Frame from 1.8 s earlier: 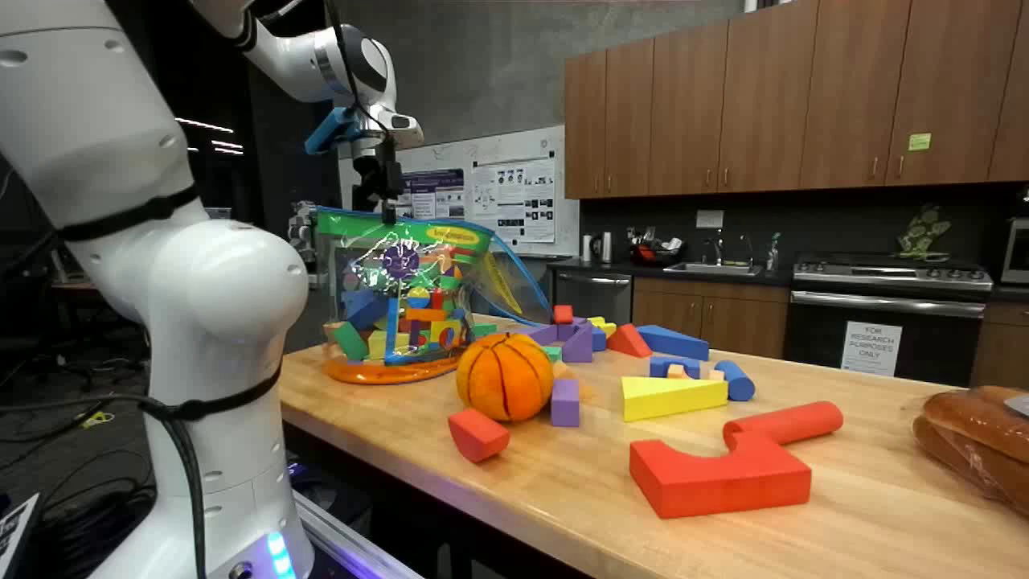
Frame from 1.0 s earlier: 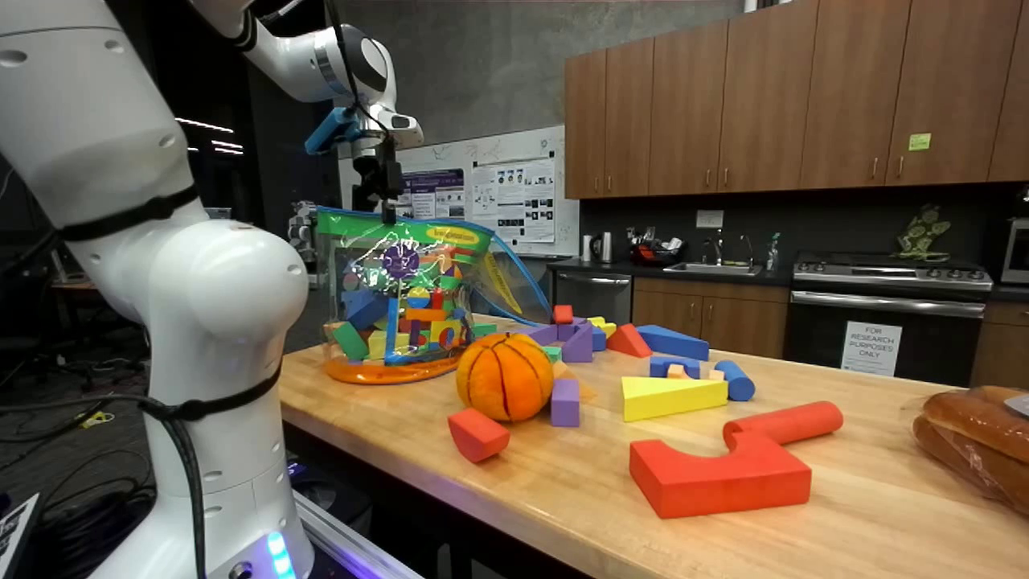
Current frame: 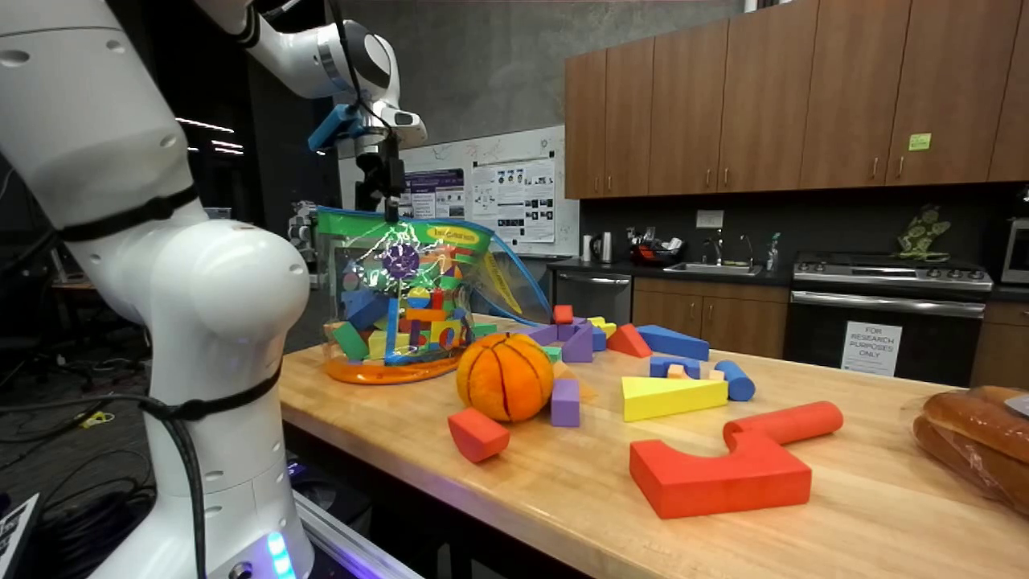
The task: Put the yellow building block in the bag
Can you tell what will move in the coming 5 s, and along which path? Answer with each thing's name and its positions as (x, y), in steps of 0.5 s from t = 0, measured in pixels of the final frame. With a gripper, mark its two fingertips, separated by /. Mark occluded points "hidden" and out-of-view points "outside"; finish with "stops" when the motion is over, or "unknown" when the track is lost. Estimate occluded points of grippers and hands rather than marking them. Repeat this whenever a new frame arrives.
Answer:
gripper: (391, 222)/(370, 233) (415, 188)/(396, 197) (466, 167)/(448, 171) (529, 184)/(507, 181) (581, 220)/(552, 213) (612, 278)/(581, 266) (641, 320)/(611, 303) (626, 349)/(599, 330) (592, 390)/(570, 369) (601, 384)/(580, 364) (641, 361)/(620, 347)

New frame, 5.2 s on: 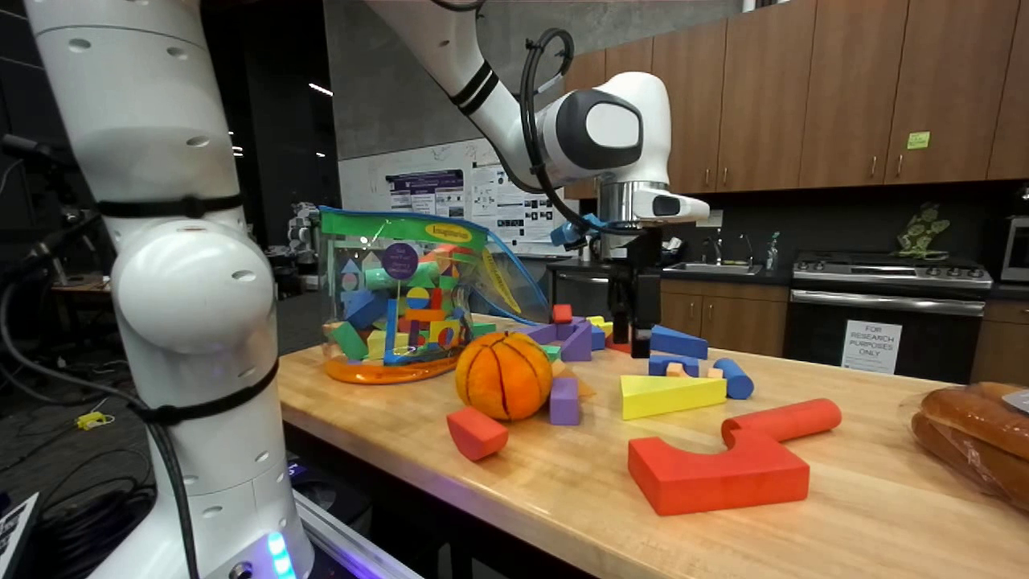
gripper: (640, 359)/(621, 346) (643, 357)/(623, 344) (652, 364)/(633, 349) (667, 400)/(650, 384) (677, 399)/(660, 382) (681, 383)/(663, 367) (681, 378)/(662, 362) (674, 397)/(657, 380) (670, 408)/(653, 389) (665, 411)/(652, 397) (659, 407)/(645, 395)

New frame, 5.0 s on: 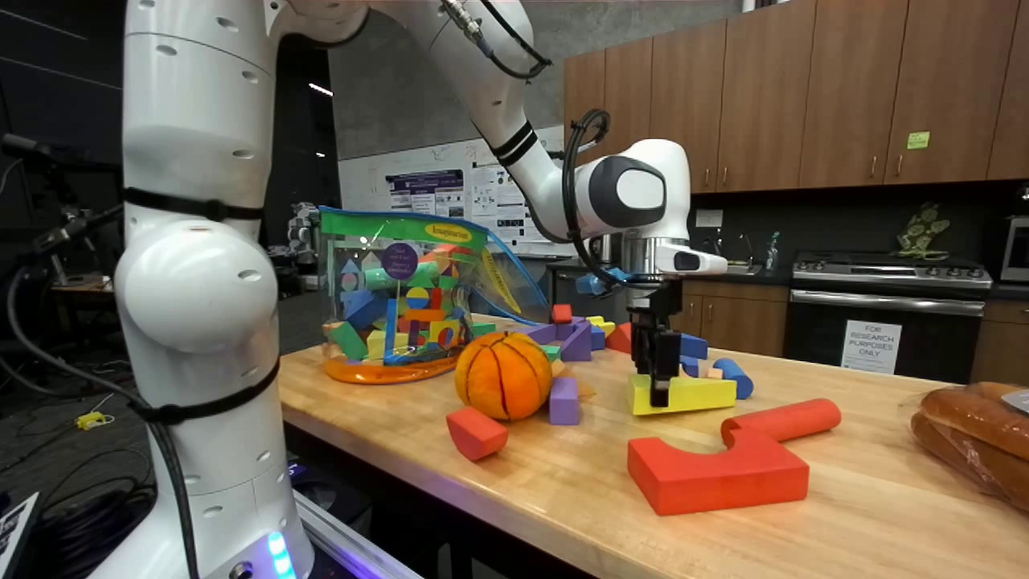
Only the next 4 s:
yellow triangular block: (680, 394) (684, 312) (626, 241) (553, 171) (486, 137) (435, 143) (404, 146) hidden hidden
gripper: (659, 407)/(645, 395) (675, 333)/(655, 330) (627, 242)/(608, 247) (549, 174)/(532, 187) (484, 134)/(469, 156) (438, 135)/(423, 160) (413, 137)/(394, 161) (418, 146)/(394, 174) (418, 145)/(394, 173)

